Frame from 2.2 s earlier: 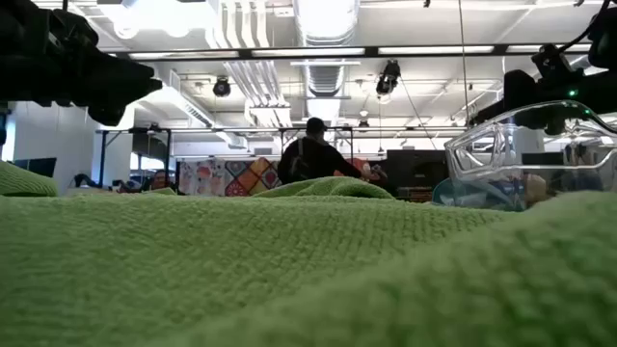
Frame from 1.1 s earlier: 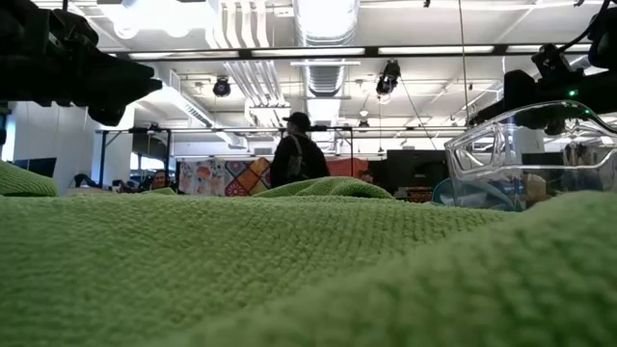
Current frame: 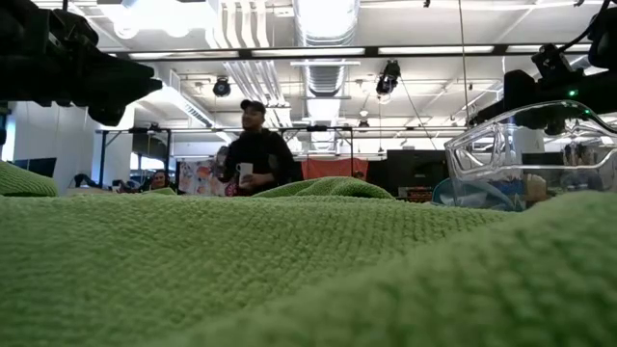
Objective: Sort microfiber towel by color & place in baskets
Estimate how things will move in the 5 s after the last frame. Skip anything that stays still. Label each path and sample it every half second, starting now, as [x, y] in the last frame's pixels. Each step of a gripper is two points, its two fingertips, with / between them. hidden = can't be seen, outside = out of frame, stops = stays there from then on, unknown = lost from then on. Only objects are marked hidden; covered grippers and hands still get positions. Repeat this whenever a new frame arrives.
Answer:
robot's left gripper: [159, 85]/[153, 76] [159, 85]/[153, 75] [159, 85]/[153, 76] [159, 85]/[153, 75] [159, 85]/[153, 75] [159, 85]/[153, 76] [159, 85]/[153, 75] [160, 85]/[153, 76] [163, 86]/[163, 83] stops

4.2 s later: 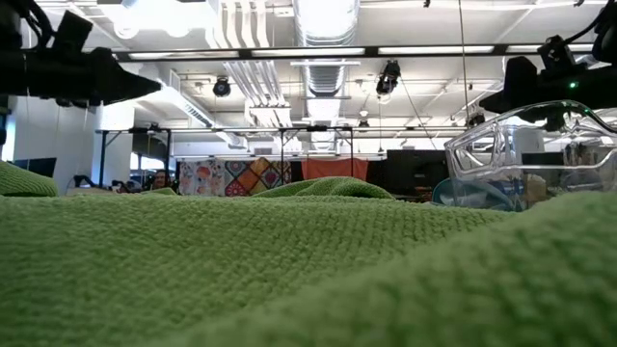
robot's left gripper: [155, 89]/[160, 88] [153, 90]/[158, 86] [155, 94]/[160, 88] [159, 73]/[161, 66] [160, 76]/[162, 69] [159, 77]/[162, 71] [155, 83]/[160, 77] [157, 82]/[161, 74] [157, 80]/[161, 73] [157, 80]/[161, 73] [154, 84]/[159, 77]

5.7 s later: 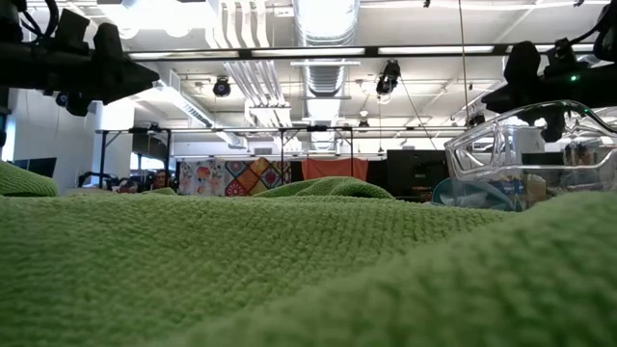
green microfiber towel: [159, 196] [159, 196] [159, 196] [159, 196] [159, 196] [159, 196] hidden hidden [234, 164] [277, 119] [327, 88]
robot's left gripper: [154, 84]/[159, 77] [151, 64]/[156, 58] [150, 73]/[156, 68] [143, 103]/[151, 100] [153, 113]/[159, 111] [157, 170]/[162, 170] [148, 212]/[153, 214] [174, 214]/[174, 214] [239, 137]/[239, 137] [288, 41]/[288, 41] outside
robot's right gripper: [486, 116]/[490, 121] [480, 104]/[483, 109] [468, 104]/[471, 108] [452, 114]/[456, 116] [447, 124]/[451, 125] stops

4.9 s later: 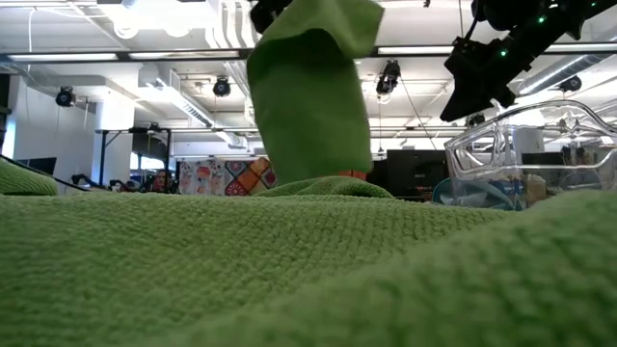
green microfiber towel: [313, 89] [384, 83] [412, 56] [421, 56] [424, 77] [423, 84] [420, 93] [419, 96] stops
robot's left gripper: outside outside outside outside outside [396, 8]/[396, 8] [396, 21]/[396, 21] [394, 25]/[394, 25] [391, 30]/[391, 30] [394, 26]/[394, 26] [395, 26]/[395, 26]
robot's right gripper: [446, 124]/[450, 125] [446, 124]/[449, 125] [446, 125]/[450, 126] [439, 121]/[443, 123] [432, 67]/[431, 74] [435, 25]/[431, 35] [415, 34]/[414, 48] [413, 42]/[414, 58] [421, 37]/[421, 55] [418, 50]/[417, 68] [412, 72]/[412, 77]

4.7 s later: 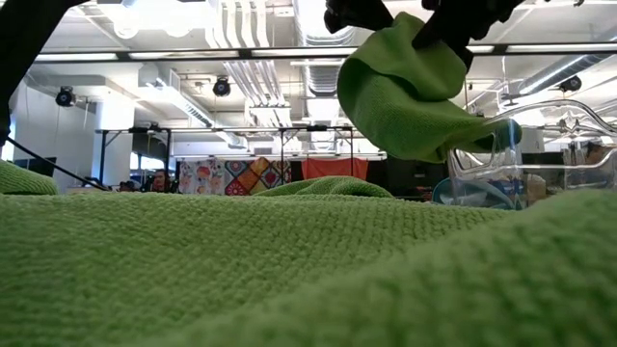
green microfiber towel: [416, 96] [416, 98] [419, 95] [423, 89] [439, 86] [506, 89] [553, 107] [563, 139] [568, 150] [574, 157] [575, 167]
robot's left gripper: [395, 26]/[395, 26] [394, 28]/[394, 28] [388, 29]/[390, 25] [352, 20]/[354, 9] [338, 29]/[340, 19] [332, 33]/[334, 24] stops
robot's right gripper: [415, 59]/[413, 76] [413, 72]/[413, 72] [414, 72]/[414, 72] [431, 54]/[431, 54] outside outside [549, 18]/[549, 18] [597, 94]/[597, 94] outside outside outside

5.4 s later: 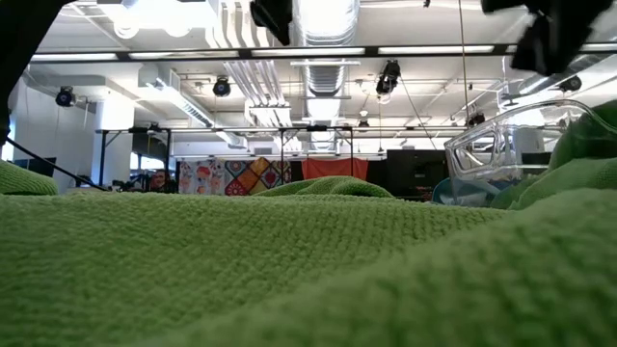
grey towel with teal edge: hidden hidden hidden hidden hidden hidden hidden [214, 200] [265, 159] [326, 144] [344, 176]
robot's left gripper: [286, 43]/[285, 33] [250, 62]/[250, 57] [201, 131]/[202, 130] [175, 179]/[178, 181] [178, 213]/[180, 217] [178, 230]/[180, 235] [181, 232]/[181, 233] [227, 184]/[227, 184] [282, 80]/[282, 80] outside [293, 28]/[293, 28]
robot's right gripper: [564, 76]/[554, 92] [515, 65]/[509, 77] [514, 71]/[508, 81] [493, 46]/[487, 59] [494, 46]/[487, 58] [494, 46]/[487, 58] [494, 46]/[487, 58] [494, 47]/[487, 59] [462, 57]/[459, 64] [427, 34]/[423, 42] [429, 72]/[422, 80]

